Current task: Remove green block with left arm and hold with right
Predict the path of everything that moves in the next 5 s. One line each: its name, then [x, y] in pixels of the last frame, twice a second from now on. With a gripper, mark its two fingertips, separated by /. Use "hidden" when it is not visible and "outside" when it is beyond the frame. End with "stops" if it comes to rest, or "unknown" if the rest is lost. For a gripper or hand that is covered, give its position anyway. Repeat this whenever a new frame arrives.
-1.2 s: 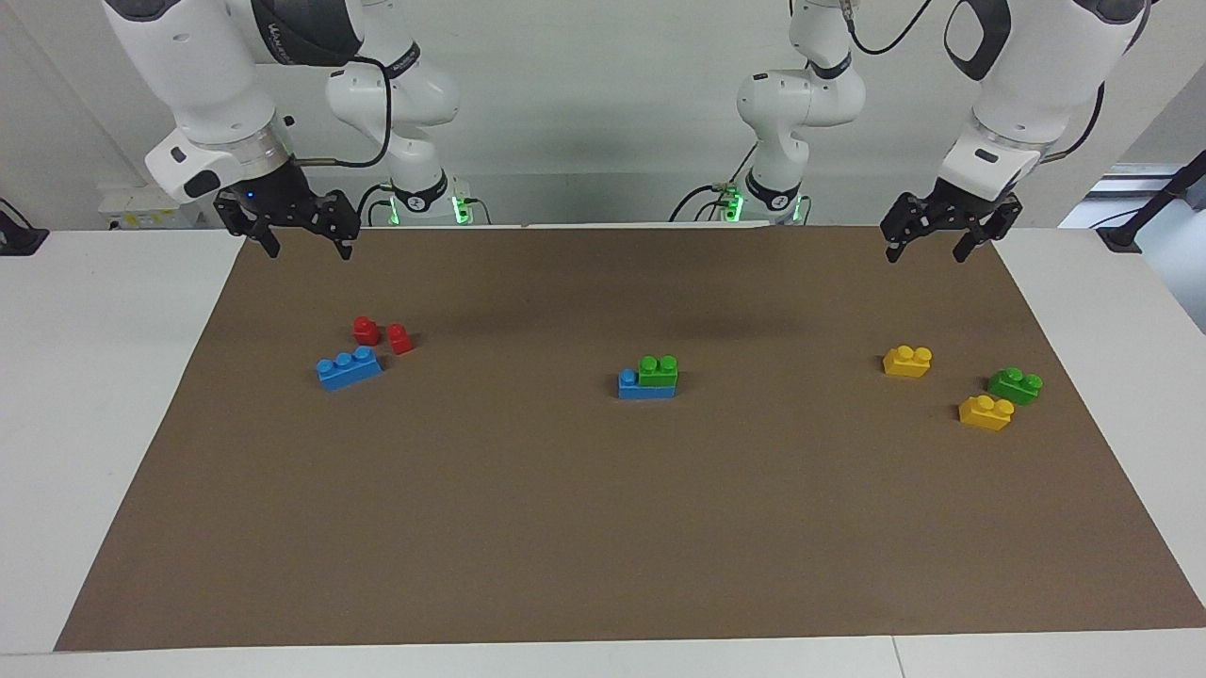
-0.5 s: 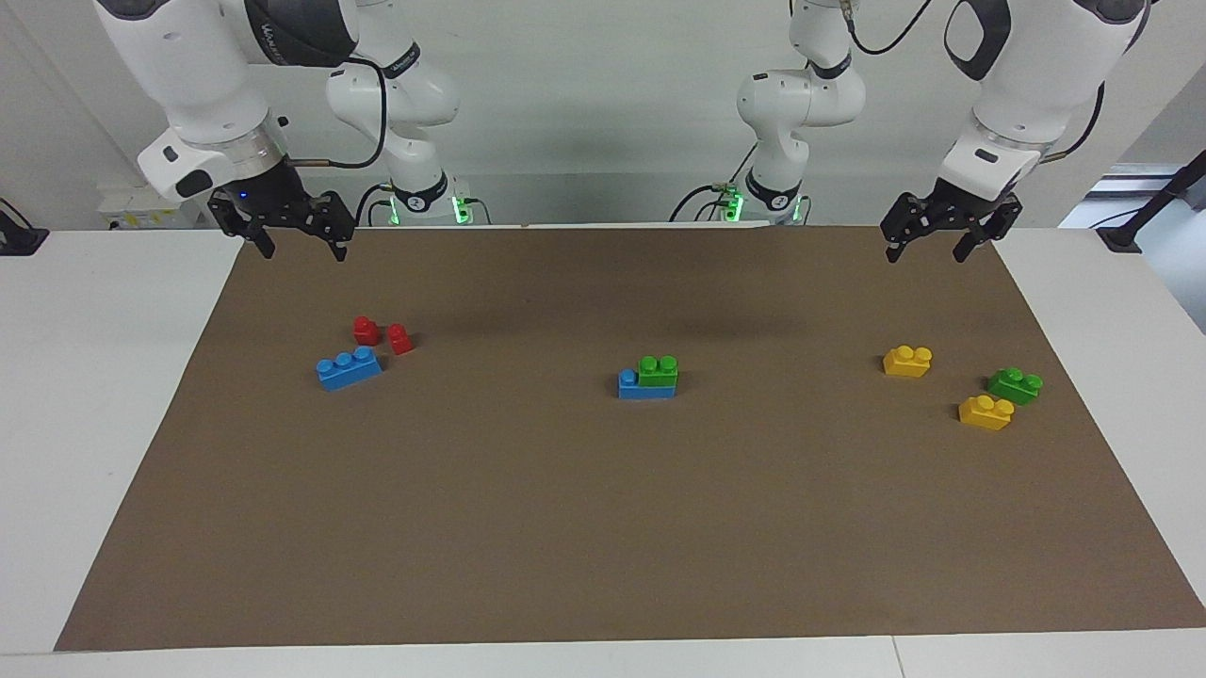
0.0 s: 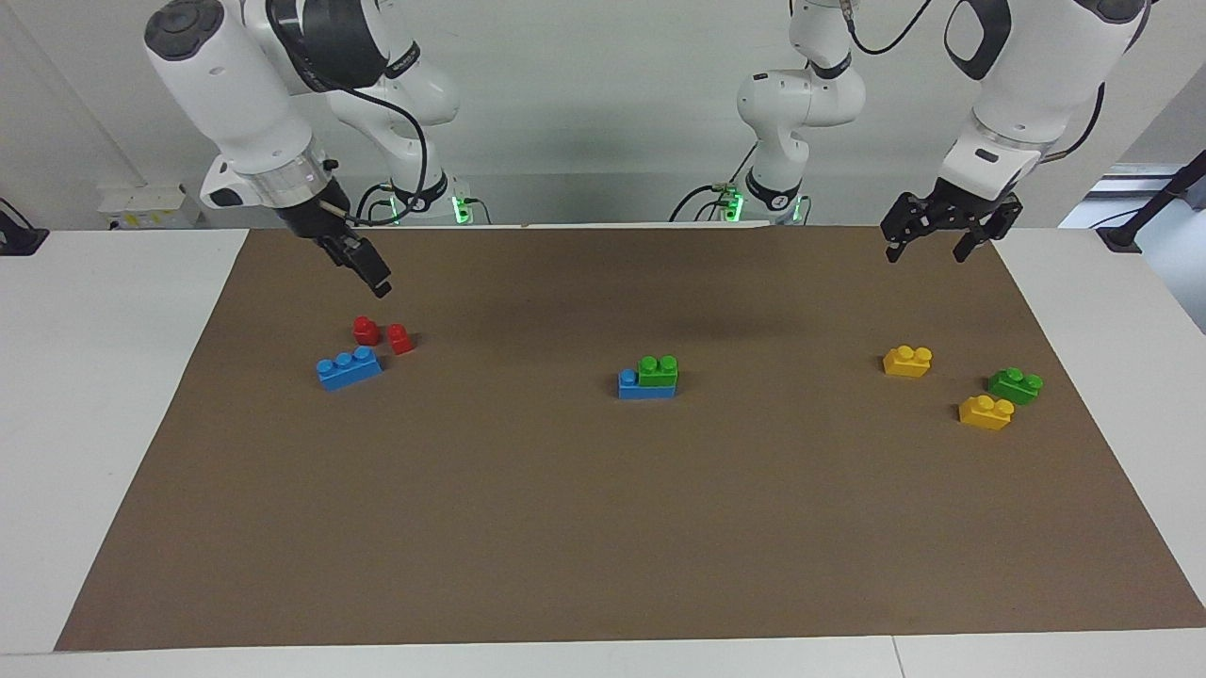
green block: [658, 371] [658, 371] [658, 371] [658, 371] [658, 371] [658, 370] [658, 363] [658, 363] [658, 363] [669, 356] [697, 337]
robot's left gripper: [896, 257]/[958, 256] [891, 262]/[946, 252] [841, 279]/[871, 246] [772, 305]/[772, 263] [719, 321]/[710, 279] [689, 349]/[676, 309] [682, 366]/[667, 327] [673, 372]/[659, 333] [671, 378]/[660, 344] [667, 373]/[663, 359] [679, 357]/[674, 343]
robot's right gripper: [350, 264]/[386, 293] [487, 301]/[498, 342] [556, 322]/[560, 367] [607, 353]/[611, 393] [617, 363]/[622, 403] [626, 371]/[630, 397] stops

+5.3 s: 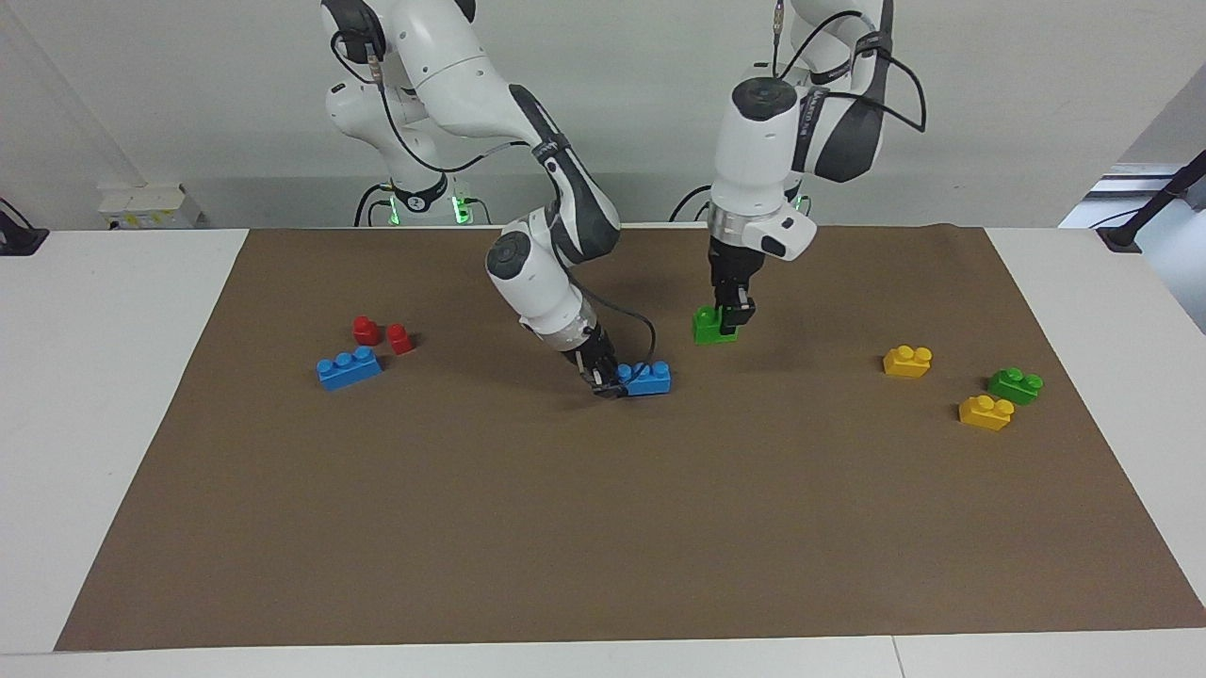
green block: [714, 326] [830, 318] [888, 338] [908, 382] [911, 412] [912, 426] stops
long blue block: [643, 379] [469, 379] [405, 391] [400, 404] stops
robot's left gripper: [729, 333]/[723, 319] [847, 325]/[843, 310] [902, 344]/[904, 330] [922, 396]/[924, 382] [923, 428]/[925, 414] [923, 438]/[927, 421] [929, 441]/[951, 406] [926, 376]/[969, 355] [913, 290]/[969, 280] [907, 261]/[967, 255] [903, 261]/[962, 257]
robot's right gripper: [621, 380]/[623, 395] [458, 377]/[461, 393] [375, 398]/[378, 414] [382, 407]/[384, 425] [363, 386]/[370, 428] [287, 320]/[326, 344] [266, 259]/[328, 265] [253, 254]/[321, 257] stops

